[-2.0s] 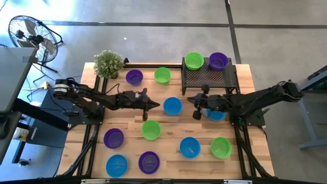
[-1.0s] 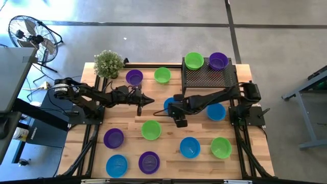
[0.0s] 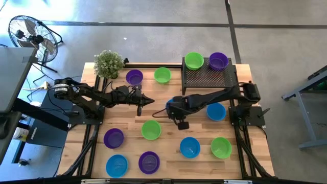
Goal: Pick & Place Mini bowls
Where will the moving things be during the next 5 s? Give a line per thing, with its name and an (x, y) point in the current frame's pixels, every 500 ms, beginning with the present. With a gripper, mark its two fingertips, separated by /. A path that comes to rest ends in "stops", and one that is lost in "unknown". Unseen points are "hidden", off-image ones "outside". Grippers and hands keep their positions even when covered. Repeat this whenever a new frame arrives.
blue mini bowl: (175, 106) (175, 108) (175, 108) (178, 107) (181, 106) (192, 99) hidden hidden (210, 73) stops
robot's right gripper: (176, 116)/(176, 116) (180, 114)/(180, 113) (179, 117)/(178, 113) (178, 116)/(178, 116) (181, 119)/(181, 119) (201, 97)/(201, 97) (207, 85)/(207, 85) (207, 83)/(207, 82) (206, 84)/(207, 80) (195, 93)/(195, 93) (191, 103)/(191, 103)

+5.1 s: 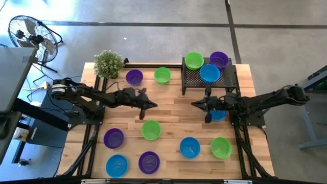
purple mini bowl: (113, 139) (113, 139) (113, 139) (113, 139) (117, 135) (136, 118) (155, 104) (160, 105) stops
robot's left gripper: (158, 106)/(158, 106) (155, 117)/(155, 117) (133, 125)/(133, 126) (120, 124)/(120, 129) (119, 126)/(119, 128) (135, 109)/(135, 109) (155, 99)/(155, 99) (158, 99)/(158, 100) (159, 94)/(160, 96) (157, 97)/(157, 97) (153, 97)/(153, 97)
robot's right gripper: (191, 104)/(191, 104) (192, 107)/(192, 107) (192, 108)/(192, 108) (192, 108)/(192, 108) (192, 109)/(192, 109) (192, 109)/(192, 109) (192, 108)/(192, 108) (192, 107)/(192, 107) (192, 107)/(192, 107) (192, 104)/(192, 104) (185, 102)/(185, 102)

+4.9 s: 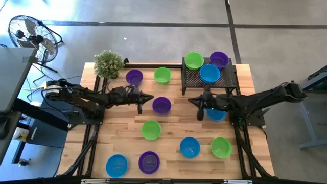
purple mini bowl: (161, 106) (161, 106) (163, 108) (164, 110) (168, 108) (188, 84) (211, 57) (219, 53) (222, 54) (220, 57) (220, 58)
robot's right gripper: (187, 100)/(187, 100) (174, 107)/(177, 105) (169, 106)/(172, 103) (169, 107)/(170, 106) (173, 105)/(173, 105) (195, 78)/(195, 78) (224, 50)/(224, 50) (229, 51)/(229, 51) (231, 51)/(231, 51) (228, 52)/(229, 52) (226, 54)/(229, 53)

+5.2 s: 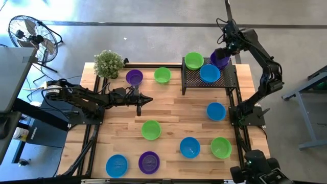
blue mini bowl: (216, 111) (216, 111) (216, 111) (216, 111) (216, 111) (216, 111) (216, 111) (216, 111) (216, 112) (213, 112) (211, 105)
robot's left gripper: (153, 99)/(153, 99) (153, 99)/(153, 99) (153, 99)/(153, 99) (153, 100)/(153, 100) (154, 101)/(154, 101) (157, 107)/(157, 107) (160, 105)/(160, 105) (161, 107)/(161, 107) stops
robot's right gripper: (227, 55)/(229, 55) (228, 55)/(228, 55) (225, 57)/(228, 56) (222, 52)/(222, 51) (205, 66)/(206, 66) (200, 90)/(200, 90) (202, 114)/(202, 114) (209, 121)/(211, 118) (210, 118)/(212, 115) (208, 118)/(209, 117) (199, 118)/(199, 118)

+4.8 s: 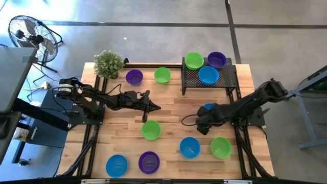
blue mini bowl: (211, 112) (210, 95) (210, 78) (209, 72) (209, 73) stops
robot's left gripper: (161, 108)/(161, 108) (161, 108)/(161, 108) (161, 108)/(161, 108) (161, 109)/(161, 109) (161, 109)/(161, 109) (161, 109)/(161, 109) (161, 109)/(161, 109) (160, 111)/(160, 111) (152, 117)/(152, 117) (143, 125)/(143, 128) (146, 129)/(145, 135)
robot's right gripper: (205, 119)/(205, 119) (195, 107)/(196, 107) (205, 79)/(205, 79) (207, 79)/(208, 79) (205, 80)/(205, 80) (205, 82)/(206, 79) (203, 80)/(203, 80) (193, 86)/(193, 86) (193, 98)/(193, 98) (193, 103)/(193, 103) (193, 104)/(193, 104)

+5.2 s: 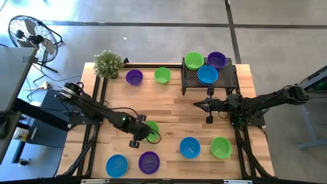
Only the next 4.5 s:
green mini bowl: (150, 130) (148, 132) (148, 132) (149, 131) (158, 117) (177, 110) stops
robot's left gripper: (146, 132)/(145, 136) (146, 126)/(146, 131) (147, 120)/(148, 126) (144, 122)/(145, 126) (156, 110)/(156, 110) (174, 104)/(174, 104) (173, 101)/(174, 103) (172, 99)/(172, 100) (159, 100)/(159, 100) (156, 100)/(156, 100)
robot's right gripper: (193, 104)/(193, 104) (193, 104)/(193, 104) (193, 104)/(193, 104) (193, 104)/(193, 104) (193, 104)/(193, 104) (193, 104)/(193, 104) (193, 104)/(193, 104) (193, 102)/(193, 102) (185, 107)/(186, 106) (183, 118)/(182, 114)

